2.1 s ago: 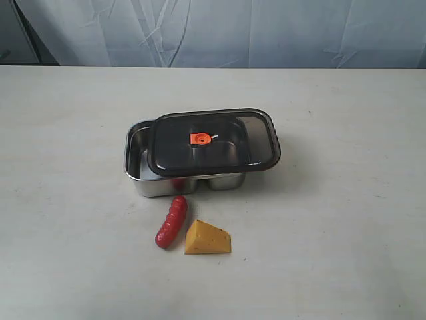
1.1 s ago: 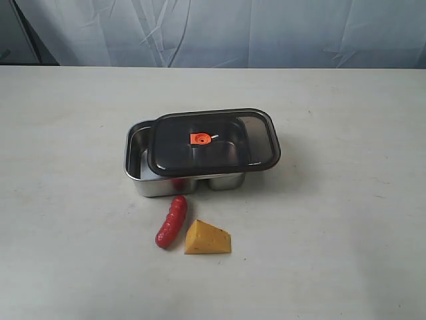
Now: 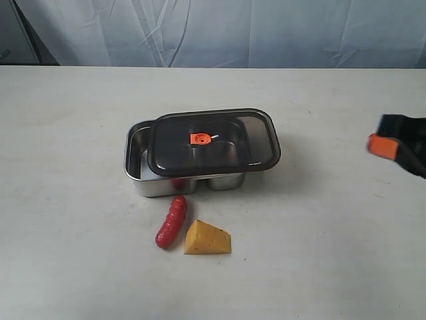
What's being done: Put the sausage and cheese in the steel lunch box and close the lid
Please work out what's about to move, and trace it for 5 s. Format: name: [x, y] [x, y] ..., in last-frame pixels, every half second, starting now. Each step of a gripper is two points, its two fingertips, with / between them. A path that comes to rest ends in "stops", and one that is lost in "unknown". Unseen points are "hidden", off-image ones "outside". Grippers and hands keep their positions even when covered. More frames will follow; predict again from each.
dark transparent lid with orange valve: [214, 142] [214, 142] [214, 142] [214, 142] [210, 142] [196, 143] [199, 127] [223, 83] [266, 91] [315, 176] [335, 202]
robot's right gripper: [371, 142]/[371, 142] [283, 148]/[283, 148] [283, 129]/[311, 151] [271, 138]/[289, 156] [260, 135]/[275, 154] [250, 145]/[256, 152] [249, 122]/[254, 128] [257, 67]/[262, 72] [342, 66]/[352, 58] [348, 187]/[354, 176] [307, 244]/[314, 238]

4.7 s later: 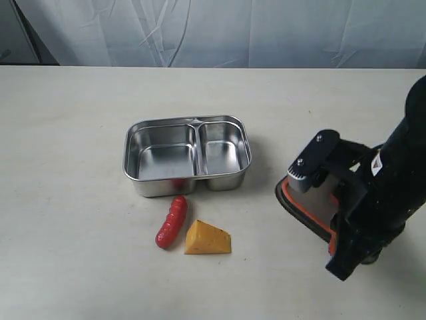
dark transparent lid with orange valve: [335, 211] [335, 197] [344, 235] [343, 235] [343, 233] stops
yellow cheese wedge: [206, 239] [206, 239] [206, 239] [206, 239] [206, 239] [206, 239] [206, 239] [206, 239] [206, 238] [203, 237] [204, 193]
robot's right gripper: [336, 251]/[342, 239] [293, 234]/[301, 230] [300, 277]/[306, 273] [291, 283]/[310, 273] [275, 280]/[306, 267] [229, 240]/[250, 230] [188, 251]/[208, 214] [197, 254]/[209, 206] [200, 258]/[211, 213] [197, 252]/[206, 226] [172, 180]/[188, 155]

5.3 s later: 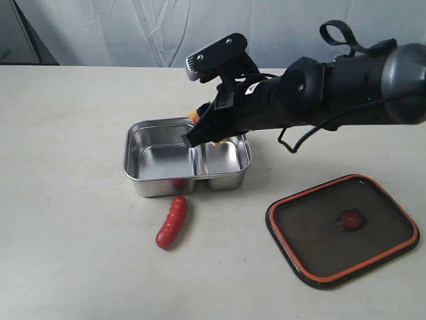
yellow cheese wedge: [208, 127] [206, 142] hidden hidden hidden hidden hidden hidden hidden [217, 151] [217, 151]
red sausage: [172, 222] [172, 222] [172, 222] [172, 222] [169, 221] [166, 226] [157, 244] [105, 265] [83, 277] [85, 277] [88, 276]
robot's right gripper: [195, 124]/[215, 111] [196, 139]/[215, 127] [188, 134]/[212, 125] [169, 216]/[200, 213] [150, 229]/[181, 226] [154, 235]/[175, 232] [162, 248]/[165, 247] [134, 243]/[134, 243] [75, 275]/[120, 246] [57, 299]/[100, 266] [72, 297]/[112, 265]

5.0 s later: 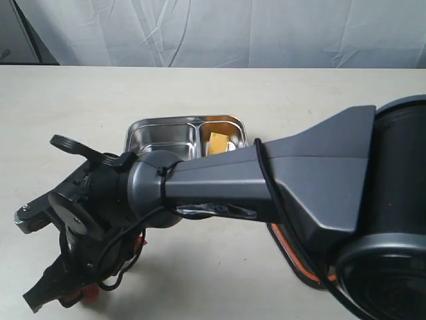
red sausage: [88, 276] hidden hidden [170, 147] [175, 154] [178, 161] stops
robot's left gripper: outside outside outside outside outside outside outside outside [13, 207]/[13, 207] [11, 204]/[11, 204] [37, 232]/[37, 232]
robot's right gripper: [71, 297]/[112, 265] [86, 276]/[108, 256] [171, 139]/[188, 129] [172, 163]/[187, 151] [192, 127]/[193, 126] [288, 184]/[288, 184] [314, 260]/[314, 260] [292, 275]/[326, 247] [288, 281]/[321, 252] [298, 274]/[306, 267] [300, 272]/[309, 265]

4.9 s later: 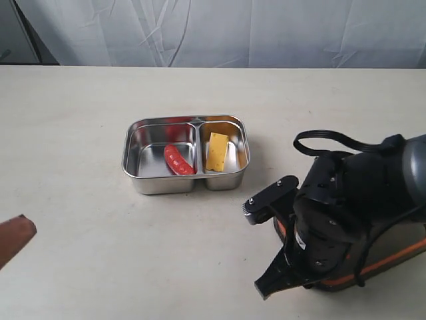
dark transparent lid with orange valve: [353, 234] [322, 181] [234, 147] [131, 117] [51, 115] [43, 119] [34, 106] [24, 94] [13, 64] [9, 51] [11, 57]
robot's left gripper: [30, 224]/[30, 224] [44, 265]/[42, 282] [32, 224]/[49, 282] [4, 167]/[33, 227] [16, 128]/[51, 185] [47, 117]/[61, 140] [33, 102]/[49, 121] [8, 84]/[24, 97] outside outside outside
robot's right gripper: [302, 277]/[311, 270] [279, 217]/[290, 212] [226, 123]/[237, 126] [77, 59]/[95, 67] outside outside outside outside outside outside [151, 58]/[151, 58]

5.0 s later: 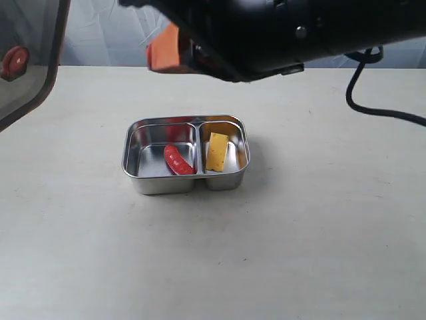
dark transparent lid with orange valve: [11, 57] [42, 58] [70, 72] [70, 79] [137, 70] [200, 94] [195, 100] [171, 118] [174, 126] [174, 115] [174, 103]
robot's left gripper: outside outside/[1, 95] [8, 94]/[20, 110] [20, 110]/[27, 120] [21, 97]/[56, 152] [20, 81]/[55, 100] [62, 104]/[93, 111] [71, 109]/[91, 113] [87, 122]/[106, 126] [104, 143]/[121, 148] [104, 143]/[120, 148]
robot's right gripper: [151, 58]/[151, 58] [119, 14]/[122, 20] [66, 9]/[93, 67] [73, 61]/[82, 76] [137, 61]/[146, 69] [227, 92]/[231, 98] [217, 97]/[221, 102] [197, 111]/[202, 116] [200, 125]/[204, 129] [205, 111]/[208, 117] [201, 97]/[205, 103]

